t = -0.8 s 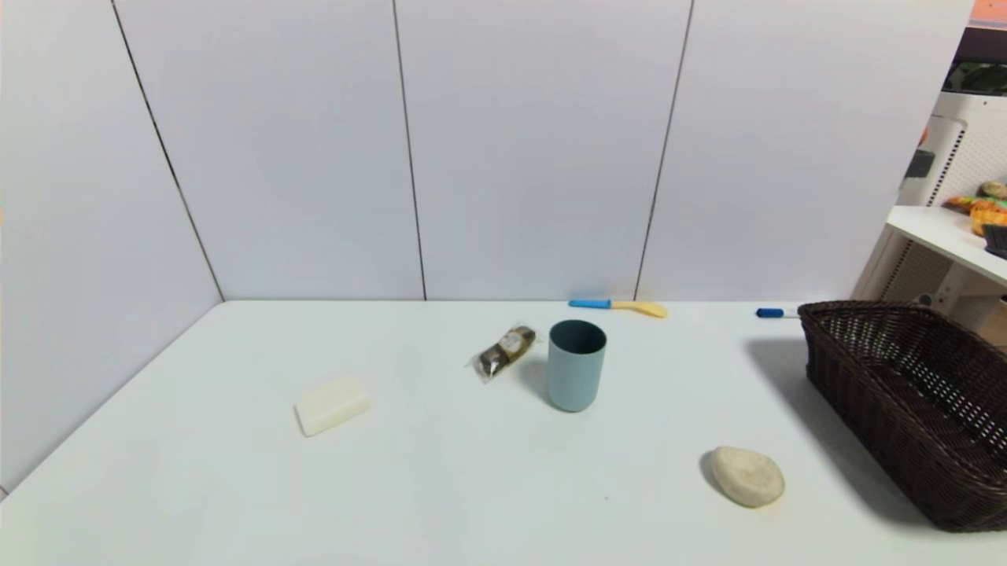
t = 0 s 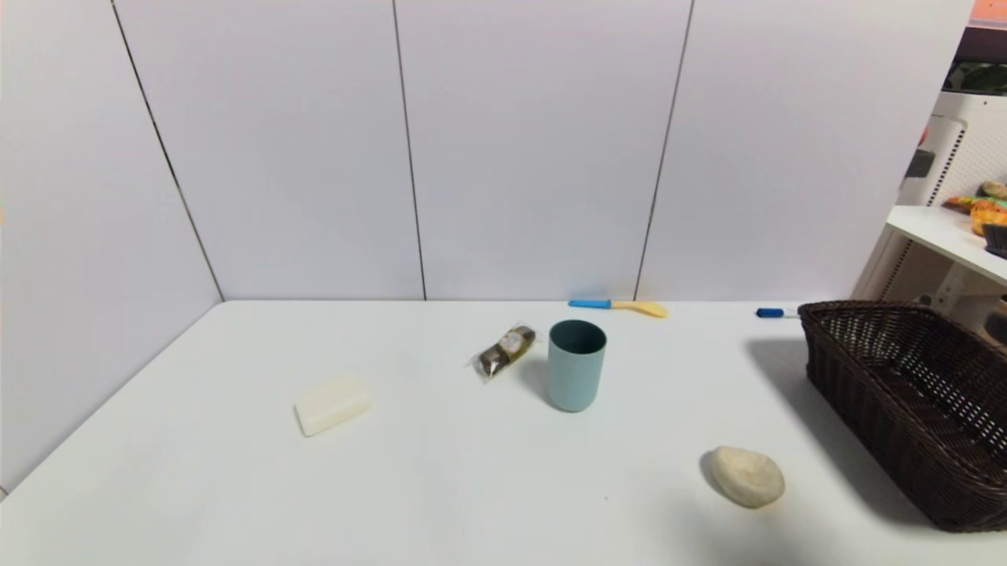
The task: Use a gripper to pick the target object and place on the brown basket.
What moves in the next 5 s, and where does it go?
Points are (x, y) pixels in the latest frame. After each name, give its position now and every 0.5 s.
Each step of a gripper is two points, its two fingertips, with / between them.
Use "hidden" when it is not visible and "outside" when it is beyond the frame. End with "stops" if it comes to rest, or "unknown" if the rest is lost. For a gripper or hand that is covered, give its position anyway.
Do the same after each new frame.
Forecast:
light blue cup: (576, 365) (576, 365) (576, 365) (576, 365) (576, 365) (578, 358) (584, 344) (589, 329) (638, 285) (781, 232) (886, 261)
robot's right gripper: (978, 307)/outside (690, 257)/(767, 226) (610, 329)/(671, 292) (574, 313)/(632, 282) (571, 323)/(626, 294) (574, 331)/(628, 303) (588, 335)/(610, 323) (602, 316)/(604, 315) (651, 261)/(653, 261) (816, 197)/(818, 197) (985, 222)/(988, 221)

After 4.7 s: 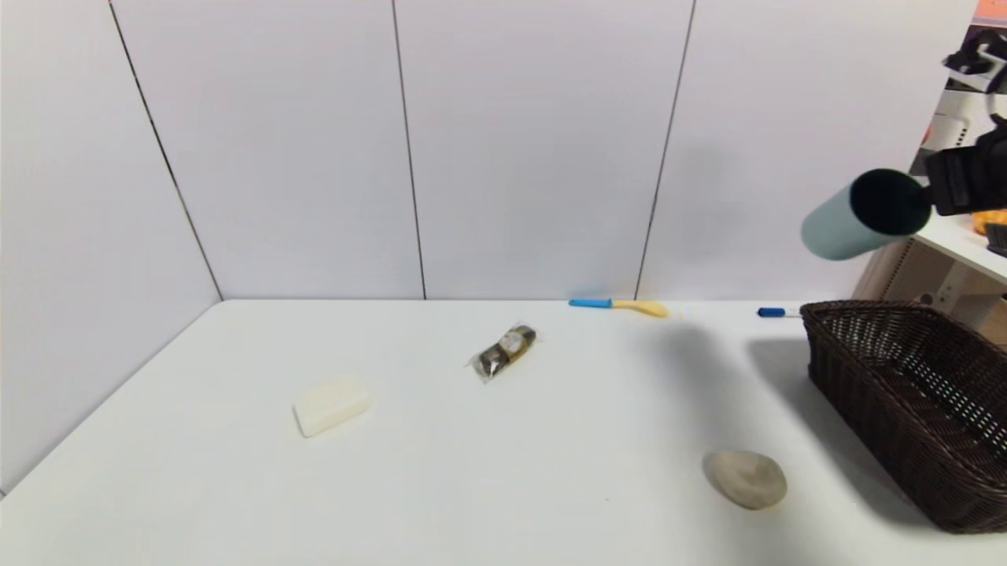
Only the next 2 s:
light blue cup: (865, 214) (903, 302) (940, 384) (970, 422) (976, 429)
robot's right gripper: (917, 189)/(919, 189) (996, 264)/(999, 264) (960, 322)/(1003, 321) (991, 312)/outside outside

